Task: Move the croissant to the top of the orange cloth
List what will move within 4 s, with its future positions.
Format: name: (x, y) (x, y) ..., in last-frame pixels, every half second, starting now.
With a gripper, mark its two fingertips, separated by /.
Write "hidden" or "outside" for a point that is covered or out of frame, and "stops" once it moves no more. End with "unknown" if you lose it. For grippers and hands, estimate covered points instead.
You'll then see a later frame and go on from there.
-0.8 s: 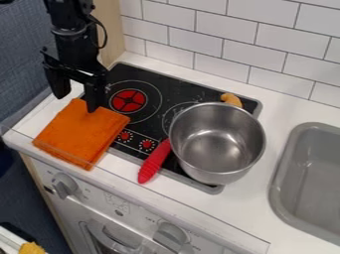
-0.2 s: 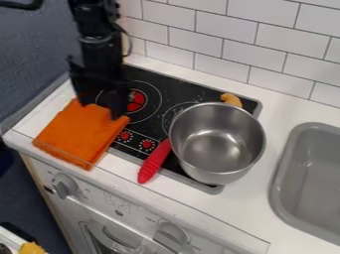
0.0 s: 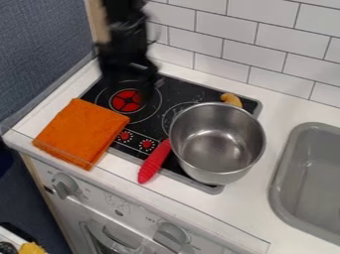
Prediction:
toy croissant: (228, 107) (228, 107) (228, 107) (229, 108) (225, 97) (188, 55) (125, 72) (73, 104) (72, 113)
black robot gripper: (113, 90)/(145, 103) (180, 76)/(214, 90) (209, 93)/(242, 107) (220, 106)/(247, 117) (216, 96)/(242, 107) (180, 52)/(206, 60) (118, 69)/(144, 78) (68, 102)/(93, 112) (67, 111)/(92, 121)

